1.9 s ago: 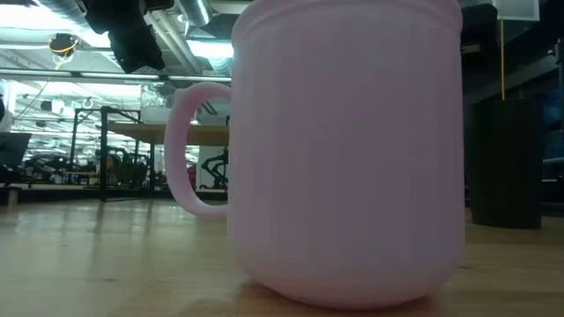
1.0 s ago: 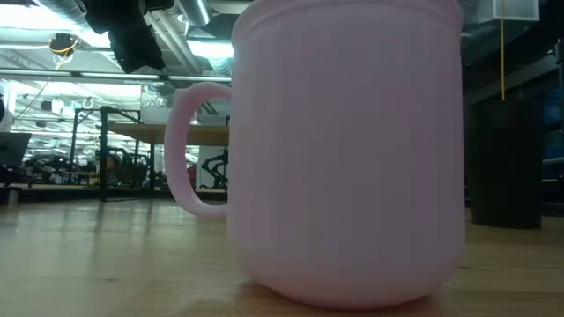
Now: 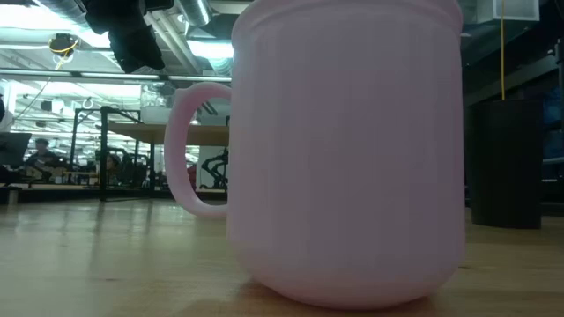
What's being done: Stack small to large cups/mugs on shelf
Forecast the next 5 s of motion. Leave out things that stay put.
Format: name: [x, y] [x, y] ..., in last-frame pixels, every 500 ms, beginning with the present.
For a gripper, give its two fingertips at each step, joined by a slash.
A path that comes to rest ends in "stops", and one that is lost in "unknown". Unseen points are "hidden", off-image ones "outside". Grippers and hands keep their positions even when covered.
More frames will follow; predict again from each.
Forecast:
robot's left gripper: [163, 66]/[160, 57] [163, 66]/[160, 57] [163, 66]/[160, 57] [163, 66]/[160, 57] [163, 66]/[160, 57] [163, 66]/[160, 57] [164, 66]/[161, 57] [236, 9]/outside [305, 68]/[300, 54] [351, 104]/[345, 94] [348, 117]/[341, 106]
robot's right gripper: [325, 136]/[320, 143] [325, 164]/[320, 166] [311, 157]/[310, 157] [319, 146]/[318, 145] [326, 145]/[306, 143] [338, 80]/[320, 89] [411, 67]/[391, 79] outside outside outside outside

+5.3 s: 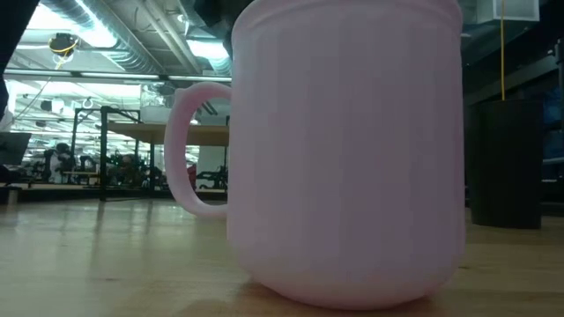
orange mug: hidden hidden hidden hidden hidden [243, 67] [235, 87] [224, 95] [227, 107] stops
robot's left gripper: [344, 145]/[339, 140] [323, 159]/[315, 158] [318, 158]/[313, 158] [273, 55]/[273, 55] [238, 18]/[238, 18] [236, 59]/[236, 59] [232, 79]/[232, 78] [226, 84]/[226, 84] [225, 100]/[225, 99] stops
robot's right gripper: outside outside outside outside outside outside outside/[386, 2] [381, 5]/[383, 6] stops

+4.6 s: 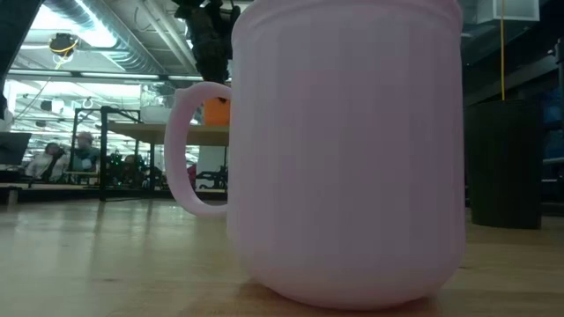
robot's left gripper: [224, 101]/[224, 101] [224, 102]/[223, 101] [222, 104]/[219, 102] [226, 94]/[223, 93] [232, 45]/[230, 37] outside [261, 5]/outside [211, 38]/[182, 8] outside outside [291, 33]/outside
robot's right gripper: [377, 3]/[380, 4] [377, 3]/[380, 4] [378, 3]/[380, 4] [377, 2]/[379, 4] [377, 2]/[379, 4] outside/[378, 0] stops

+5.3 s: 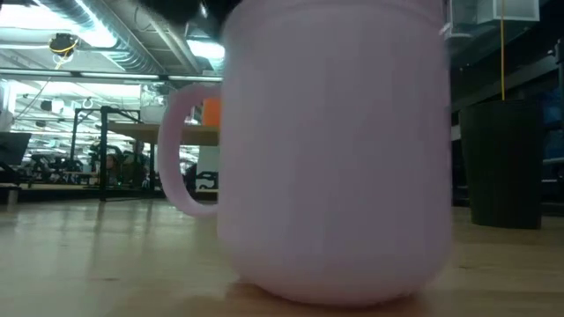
pink mug: [323, 149] [292, 137] [287, 140] [267, 133] [234, 125] [206, 130] [178, 136] [150, 141] [139, 149] [141, 157] [143, 166]
robot's left gripper: [277, 65]/[199, 21] [261, 124]/[205, 106] [251, 115]/[187, 91] [255, 92]/[252, 91] [255, 87]/[255, 87] [242, 113]/[242, 113] [186, 67]/[186, 67] [174, 119]/[175, 119] [179, 128]/[179, 128] [177, 141]/[182, 139] [182, 128]/[198, 123]
robot's right gripper: outside outside outside outside outside outside/[383, 1] [403, 4]/[404, 12] [398, 3]/[398, 10] [394, 3]/[394, 9] stops

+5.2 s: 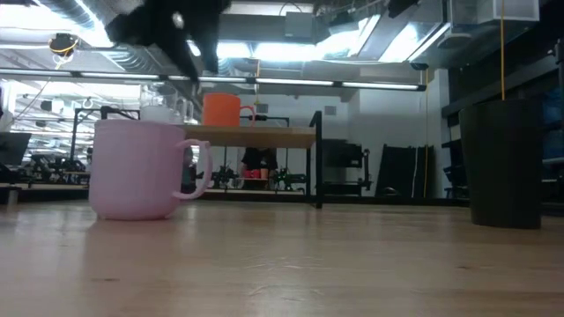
pink mug: [144, 169] [144, 169] [144, 169] [144, 169] [144, 169] [144, 169] [144, 169] [127, 169] [153, 111] [186, 56] [202, 74]
robot's left gripper: [198, 84]/[213, 76] [179, 32]/[188, 17] [142, 43]/[124, 24] [136, 101]/[118, 92] [141, 107]/[123, 97] [142, 118]/[123, 110] [132, 165]/[114, 162] [117, 193]/[96, 193] [117, 185]/[116, 185] [194, 54]/[194, 53] [211, 71]/[211, 70]

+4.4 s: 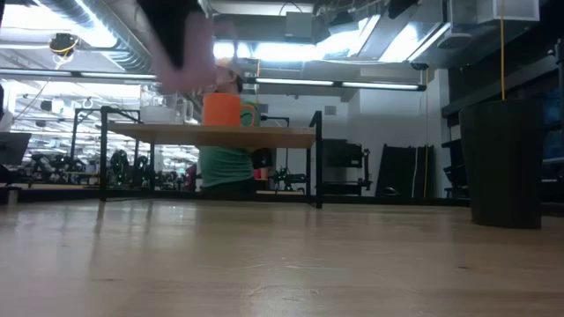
pink mug: [183, 53] [199, 70] [210, 88] [215, 97] [217, 101] stops
robot's left gripper: [180, 71]/[180, 71] [206, 67]/[206, 67] [207, 97]/[206, 97] [206, 106]/[206, 106] [215, 110]/[214, 109] [214, 111]/[212, 109] [231, 76]/[229, 76] [212, 46]/[212, 41] [183, 52]/[178, 44] [145, 26]/[142, 17] [167, 23]/[164, 12]
robot's right gripper: [391, 5]/[391, 10] [392, 5]/[392, 10] [392, 5]/[392, 10] [392, 5]/[392, 10] [393, 6]/[392, 10] [393, 6]/[393, 11] [394, 6]/[394, 11] [396, 7]/[396, 12] [410, 13]/[409, 18] stops

